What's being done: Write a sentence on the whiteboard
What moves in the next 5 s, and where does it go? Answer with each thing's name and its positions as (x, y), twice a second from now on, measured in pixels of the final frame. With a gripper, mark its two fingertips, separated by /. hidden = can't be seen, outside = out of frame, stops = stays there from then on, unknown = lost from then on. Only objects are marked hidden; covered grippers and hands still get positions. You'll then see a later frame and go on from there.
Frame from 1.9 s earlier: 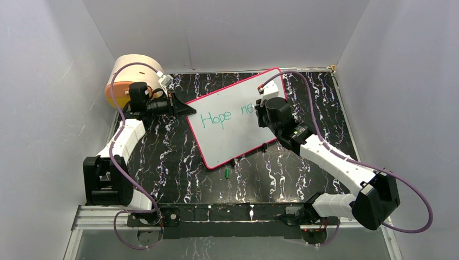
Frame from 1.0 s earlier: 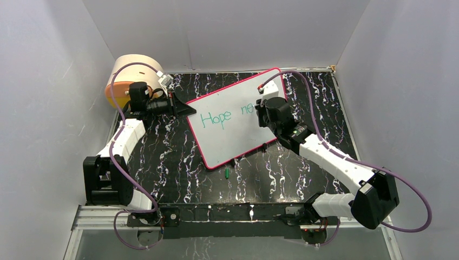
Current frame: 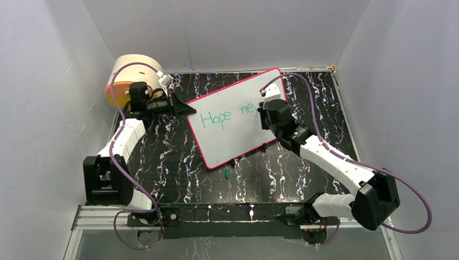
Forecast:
green whiteboard marker: (263, 111) (264, 108) (267, 106) (268, 107) (268, 108) (270, 106) (270, 105) (269, 103) (267, 106) (269, 108) (270, 109)
robot's right gripper: (262, 114)/(264, 114) (263, 109)/(265, 108) (265, 107)/(267, 107) (267, 109)/(269, 109) (266, 111)/(268, 110) (269, 109)/(271, 109) (269, 108)/(271, 107) (267, 106)/(269, 105) (265, 108)/(267, 108) (266, 114)/(268, 113) (269, 113)/(272, 112)

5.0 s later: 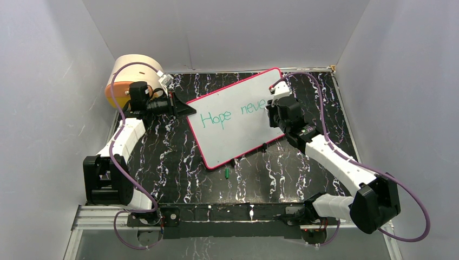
green whiteboard marker: (270, 109) (274, 106) (273, 103) (273, 106) (273, 110) (273, 108) (273, 103) (275, 102) (277, 103) (264, 112) (247, 129)
robot's right gripper: (270, 113)/(272, 112) (271, 108)/(274, 108) (270, 105)/(273, 104) (271, 107)/(273, 107) (272, 114)/(274, 113) (272, 112)/(274, 111) (271, 105)/(273, 105) (274, 104)/(276, 104) (277, 104)/(279, 104) (260, 114)/(263, 113) (246, 128)/(248, 127)

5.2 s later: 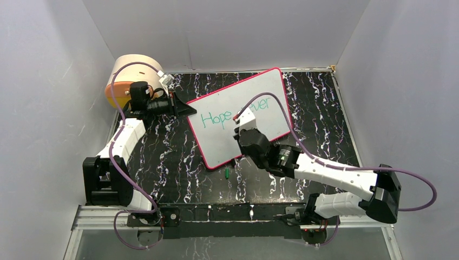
green whiteboard marker: (240, 136) (230, 141) (228, 140) (227, 138) (227, 138) (227, 140) hidden (226, 144) stops
robot's right gripper: (239, 136)/(242, 135) (232, 142)/(234, 140) (232, 142)/(235, 141) (233, 139)/(235, 138) (230, 139)/(232, 138) (230, 145)/(232, 144) (229, 155)/(231, 153) (230, 149)/(232, 148) (228, 148)/(230, 147) stops

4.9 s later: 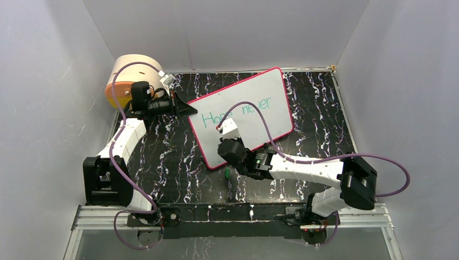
green whiteboard marker: (224, 142) (227, 140) (232, 138) stops
robot's right gripper: (228, 145)/(230, 144) (232, 144)/(235, 143) (236, 141)/(238, 140) (237, 141)/(240, 141) (238, 141)/(240, 141) (238, 141)/(240, 140) (237, 141)/(239, 140) (236, 140)/(238, 139) (235, 141)/(237, 140) (236, 145)/(238, 144) (239, 143)/(241, 142)

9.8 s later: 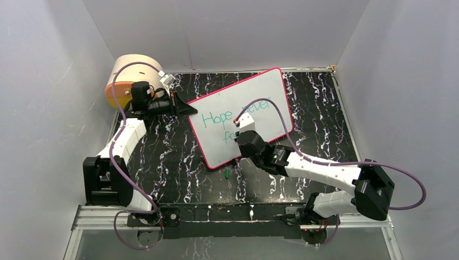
green whiteboard marker: (240, 136) (241, 137) (242, 135) (242, 129) (240, 129) (242, 132) (242, 133) (245, 132) stops
robot's right gripper: (241, 142)/(243, 141) (244, 143)/(246, 142) (244, 141)/(247, 140) (243, 132)/(245, 131) (242, 133)/(244, 132) (244, 139)/(246, 138) (245, 141)/(248, 140) (247, 139)/(249, 138) stops

